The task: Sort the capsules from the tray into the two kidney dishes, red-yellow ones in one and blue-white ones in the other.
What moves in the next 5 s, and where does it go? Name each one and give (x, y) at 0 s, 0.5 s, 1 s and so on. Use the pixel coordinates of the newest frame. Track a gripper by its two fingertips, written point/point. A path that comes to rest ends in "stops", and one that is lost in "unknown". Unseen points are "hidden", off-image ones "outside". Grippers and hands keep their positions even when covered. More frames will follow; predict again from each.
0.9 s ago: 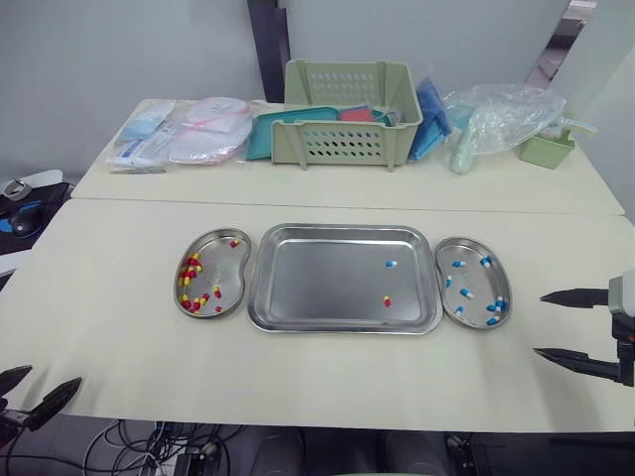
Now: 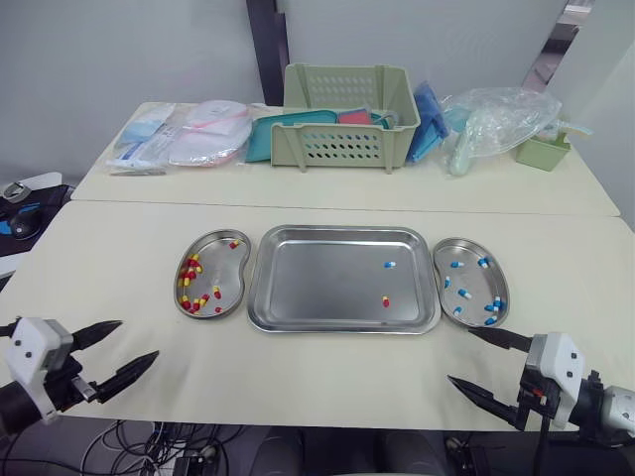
red-yellow capsule: (387, 301) (387, 301) (387, 301) (387, 301) (387, 301) hidden hidden hidden hidden (208, 287) (208, 289)
left gripper: (122, 322)/(159, 351) (243, 300)/(265, 336) (352, 271)/(361, 299) (383, 281)/(394, 306) (392, 289)/(402, 312) (394, 295)/(399, 306) (326, 273)/(331, 280) (247, 254)/(254, 259) (191, 257)/(211, 261) (136, 272)/(175, 280) (67, 314)/(113, 325)
right gripper: (467, 329)/(447, 376) (464, 336)/(443, 382) (465, 339)/(440, 383) (463, 345)/(436, 387) (462, 343)/(435, 385) (460, 338)/(431, 380) (442, 327)/(418, 373) (426, 316)/(406, 365) (417, 310)/(398, 360) (432, 306)/(413, 356) (512, 303)/(491, 346)

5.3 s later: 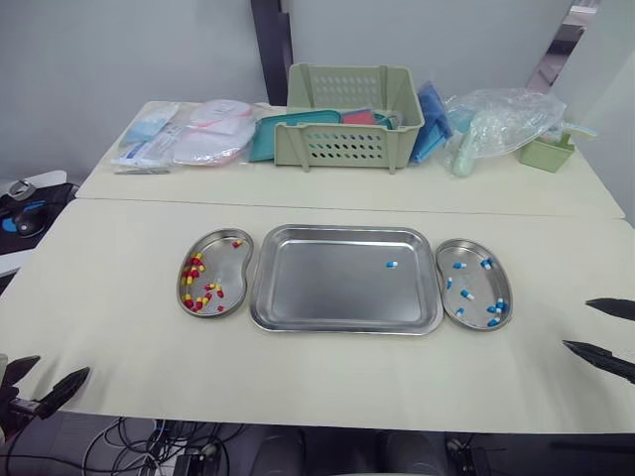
blue-white capsule: (391, 264) (391, 264) (391, 264) (391, 264) (391, 264) (391, 264) (391, 264) (389, 266) hidden hidden (477, 308)
left gripper: (41, 357)/(90, 368) (121, 356)/(157, 386) (208, 337)/(234, 380) (249, 322)/(273, 368) (255, 316)/(280, 363) (260, 313)/(284, 359) (261, 314)/(286, 360) (264, 315)/(288, 364) (279, 318)/(297, 373) (246, 312)/(267, 363) (141, 294)/(178, 327)
right gripper: (585, 302)/(563, 341) (585, 305)/(563, 343) (587, 307)/(564, 345) (525, 286)/(510, 326) (445, 262)/(436, 293) (394, 249)/(387, 268) (387, 255)/(382, 271) (397, 264)/(393, 272) (454, 274)/(446, 285) (502, 280)/(490, 301) (538, 281)/(522, 322)

